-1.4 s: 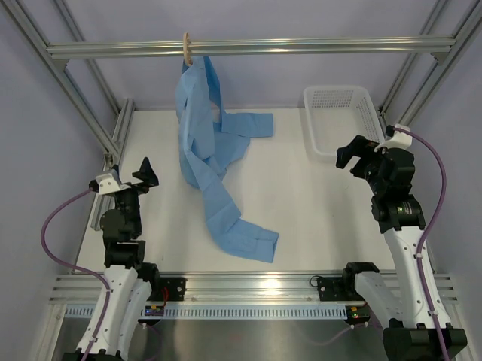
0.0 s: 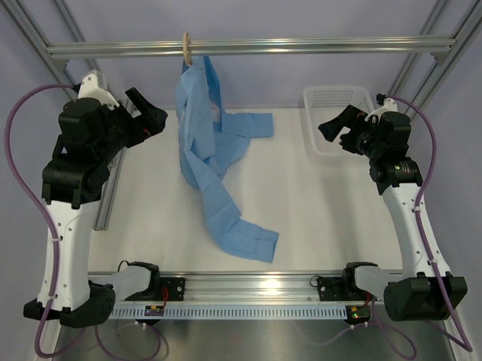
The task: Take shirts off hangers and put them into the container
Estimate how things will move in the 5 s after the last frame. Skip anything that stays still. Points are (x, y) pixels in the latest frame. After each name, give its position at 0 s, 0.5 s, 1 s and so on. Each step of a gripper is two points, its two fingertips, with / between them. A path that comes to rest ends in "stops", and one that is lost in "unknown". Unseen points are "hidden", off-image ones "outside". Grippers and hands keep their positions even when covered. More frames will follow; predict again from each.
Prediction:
light blue shirt: (218, 159) (218, 159) (218, 159) (219, 159) (219, 159) (216, 155) (212, 151) (221, 156) (232, 164) (234, 184) (236, 191)
beige clothes hanger: (193, 84) (193, 84) (193, 84) (192, 84) (190, 84) (193, 86) (197, 87) (219, 105) (244, 128) (253, 152) (254, 159)
robot's left gripper: (138, 125)/(164, 112) (161, 106)/(185, 100) (169, 113)/(191, 109) (178, 114)/(197, 112) (188, 113)/(188, 113) (187, 106)/(187, 106) (183, 97)/(184, 97) (194, 94)/(195, 94) (215, 136)/(215, 136) (225, 152)/(226, 152) (231, 151)/(231, 151)
robot's right gripper: (321, 127)/(341, 136) (320, 127)/(340, 136) (320, 126)/(340, 135) (320, 126)/(341, 135) (319, 126)/(339, 135) (318, 125)/(338, 135) (318, 125)/(337, 135) (316, 125)/(336, 135) (303, 120)/(322, 126) (288, 117)/(304, 116) (267, 124)/(283, 123)

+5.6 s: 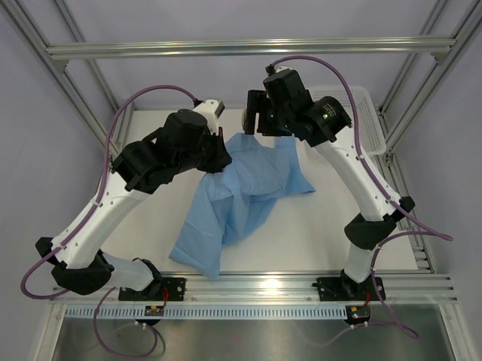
light blue shirt: (236, 196) (234, 196) (234, 197) (234, 197) (235, 197) (235, 198) (236, 199) (241, 207) (271, 201) (281, 208) (290, 216)
beige clothes hanger: (249, 162) (246, 159) (246, 160) (247, 161) (248, 161) (248, 162) (248, 163) (245, 167) (278, 162) (286, 171) (292, 181)
robot's left gripper: (229, 158)/(229, 158) (227, 158)/(227, 158) (229, 159)/(230, 159) (231, 160)/(231, 160) (232, 160)/(233, 160) (233, 161)/(233, 161) (233, 158)/(240, 159) (215, 147)/(231, 149) (190, 151)/(205, 151) (208, 134)/(220, 136) (218, 153)/(226, 159)
robot's right gripper: (245, 127)/(268, 128) (246, 126)/(269, 127) (237, 125)/(257, 126) (234, 124)/(251, 125) (239, 125)/(249, 126) (245, 127)/(250, 127) (246, 128)/(250, 128) (250, 130)/(252, 130) (302, 120)/(303, 121) (294, 123)/(295, 124) (316, 132)/(317, 133)

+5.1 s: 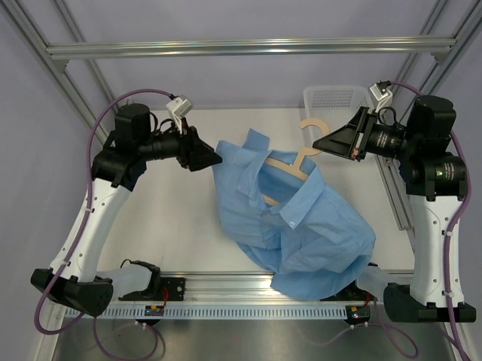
light blue shirt: (292, 218) (290, 220) (289, 220) (290, 218) (293, 216) (296, 213) (291, 208) (277, 200) (275, 194) (288, 193) (312, 198)
beige clothes hanger: (294, 184) (292, 187) (291, 185) (292, 182) (295, 179) (298, 177) (293, 172) (285, 166) (287, 160) (300, 157) (322, 151)
robot's left gripper: (214, 150)/(221, 157) (206, 135)/(206, 140) (216, 144)/(214, 149) (217, 150)/(216, 152) (217, 154)/(217, 154) (218, 154)/(218, 154) (207, 143)/(207, 143) (199, 139)/(199, 139) (191, 128)/(191, 128) (196, 155)/(196, 155) (226, 175)/(226, 175)
robot's right gripper: (315, 144)/(315, 144) (313, 150)/(313, 150) (312, 145)/(312, 145) (312, 141)/(312, 142) (313, 140)/(313, 140) (314, 136)/(314, 136) (314, 129)/(314, 130) (315, 132)/(315, 132) (316, 121)/(316, 122) (325, 114)/(326, 115) (345, 105)/(346, 106)

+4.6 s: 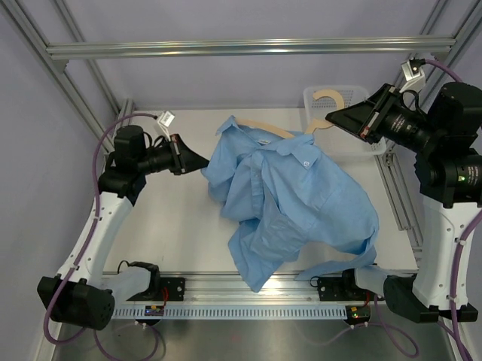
light blue shirt: (292, 194) (320, 199) (319, 207) (319, 205) (320, 202) (320, 199) (320, 195) (320, 194) stops
beige clothes hanger: (303, 157) (330, 149) (327, 159) (325, 154) (324, 150) (325, 145) (326, 140) (326, 138) (325, 137) stops
robot's left gripper: (210, 162)/(210, 162) (224, 181)/(224, 181) (212, 176)/(212, 176) (215, 179)/(215, 179) (226, 141)/(230, 141) (227, 148)/(231, 150) (207, 134)/(216, 138) (223, 147)/(226, 153) (231, 150)/(232, 156) (237, 153)/(238, 158) (218, 141)/(225, 153)
robot's right gripper: (329, 115)/(330, 116) (348, 96)/(349, 97) (348, 110)/(349, 111) (347, 109)/(348, 110) (330, 105)/(331, 106) (338, 91)/(339, 92) (339, 89)/(340, 90) (336, 88)/(337, 88) (335, 85)/(336, 86) stops

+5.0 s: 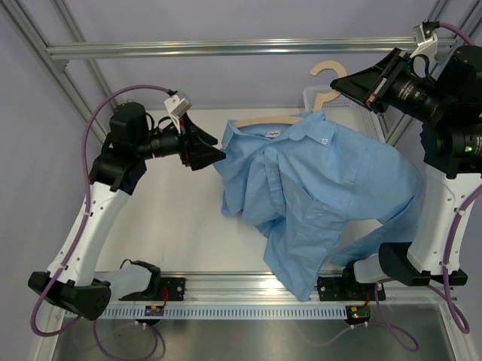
light blue shirt: (318, 192) (319, 191) (312, 190) (315, 191) (322, 189) (321, 193) (319, 199) (316, 200) (313, 202) stops
beige clothes hanger: (322, 135) (322, 134) (318, 136) (321, 134) (324, 126) (320, 132) (316, 140) (312, 141) (309, 142) stops
robot's left gripper: (218, 141)/(226, 154) (225, 147)/(232, 159) (233, 149)/(233, 149) (224, 151)/(224, 151) (231, 164)/(231, 164) (242, 174)/(243, 175) (208, 136)/(213, 136) (234, 133)/(240, 127) (264, 143)/(266, 132) (278, 127)/(278, 115) (285, 128)/(286, 115)
robot's right gripper: (333, 83)/(334, 84) (332, 82)/(332, 83) (331, 82)/(331, 83) (340, 87)/(341, 87) (349, 78)/(350, 78) (343, 71)/(343, 71) (333, 92)/(333, 93) (320, 104)/(322, 104) (319, 101)/(321, 101) (318, 98)/(320, 98) (317, 98)/(318, 97)

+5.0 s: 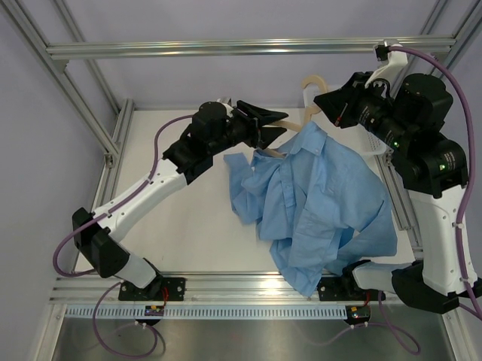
light blue shirt: (313, 202) (303, 203) (295, 206) (288, 204) (286, 202) (284, 201) (288, 209) (295, 212) (289, 214) stops
beige clothes hanger: (307, 141) (298, 143) (273, 140) (257, 137) (255, 136) (252, 134) (233, 134) (197, 150) (200, 162) (209, 170) (222, 170)
robot's left gripper: (285, 127)/(286, 115) (284, 115)/(284, 112) (259, 119)/(259, 116) (239, 112)/(239, 109) (237, 111)/(237, 108) (235, 107)/(235, 104) (223, 105)/(223, 103) (184, 122)/(184, 119) (169, 131)/(170, 129) (202, 133)/(202, 131) (211, 132)/(210, 130)
robot's right gripper: (317, 98)/(319, 97) (315, 104)/(317, 103) (315, 130)/(336, 122) (308, 169)/(326, 161) (307, 189)/(321, 182) (306, 195)/(314, 192) (317, 199)/(317, 199) (340, 181)/(340, 181) (296, 162)/(296, 162) (272, 176)/(287, 177) (263, 166)/(268, 164)

